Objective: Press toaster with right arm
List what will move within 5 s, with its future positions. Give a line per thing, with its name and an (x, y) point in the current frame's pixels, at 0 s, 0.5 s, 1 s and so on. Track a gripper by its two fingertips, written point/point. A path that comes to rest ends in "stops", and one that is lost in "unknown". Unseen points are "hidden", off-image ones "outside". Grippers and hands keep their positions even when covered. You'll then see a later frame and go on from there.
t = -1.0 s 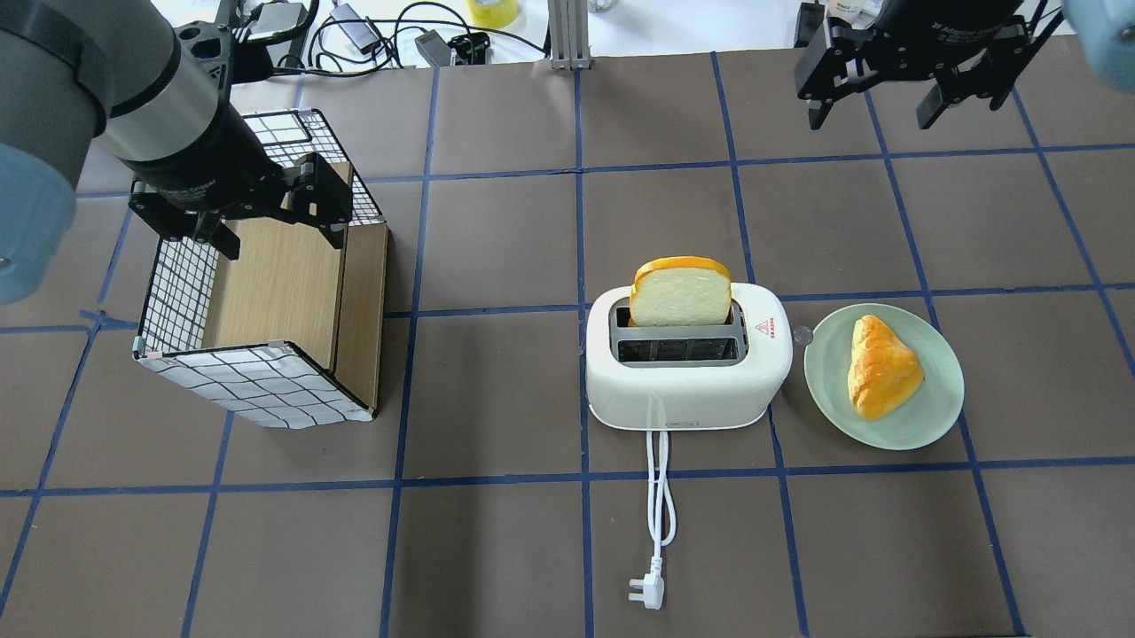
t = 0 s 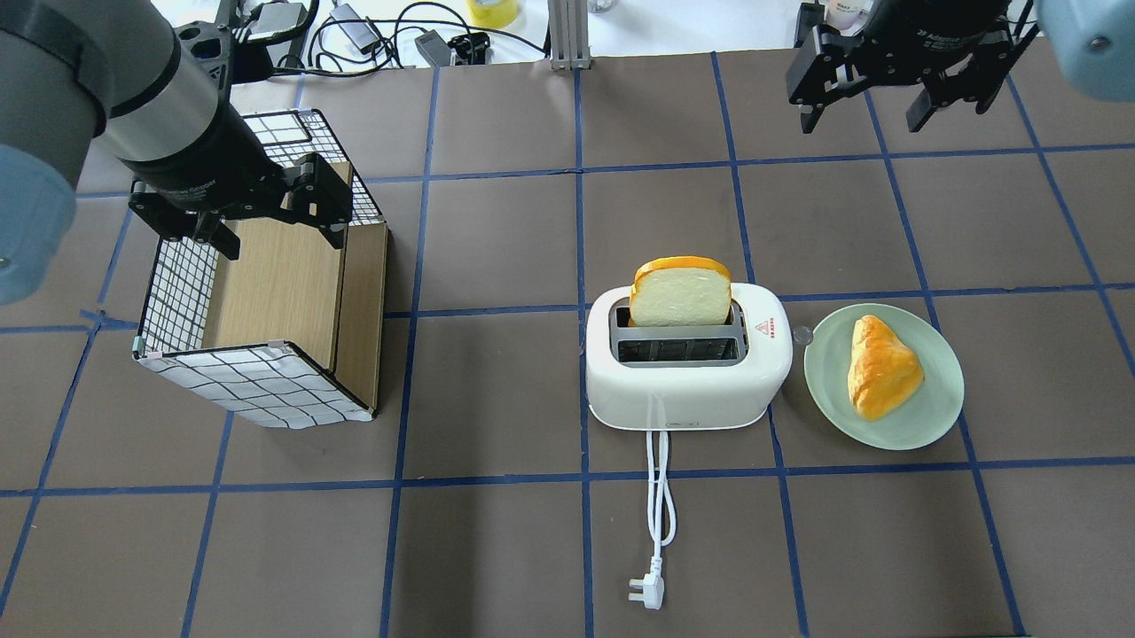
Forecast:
slice of bread: (681, 296) (681, 296) (681, 296) (681, 296) (681, 296) (681, 296) (681, 296) (681, 297) (681, 303) (680, 312) (679, 321)
robot's right gripper: (806, 127)/(905, 125) (802, 128)/(893, 127) (822, 135)/(880, 135) (851, 177)/(851, 177) (852, 252)/(852, 252) (833, 313)/(833, 313) (821, 335)/(821, 335) (814, 341)/(815, 341) (808, 338)/(809, 339) (803, 345)/(804, 345) (801, 354)/(801, 354)

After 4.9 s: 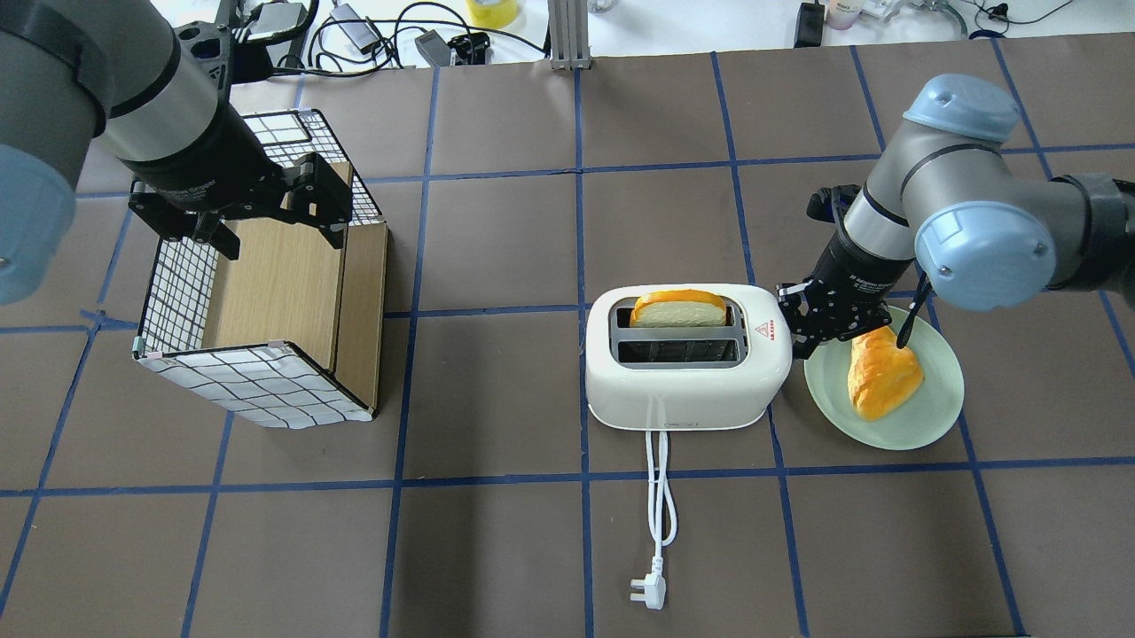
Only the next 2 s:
slice of bread: (679, 321) (679, 318) (680, 303) stops
robot's right gripper: (801, 354)/(801, 354) (811, 333)/(811, 333) (870, 231)/(871, 231) (861, 124)/(904, 123) (808, 117)/(907, 110)

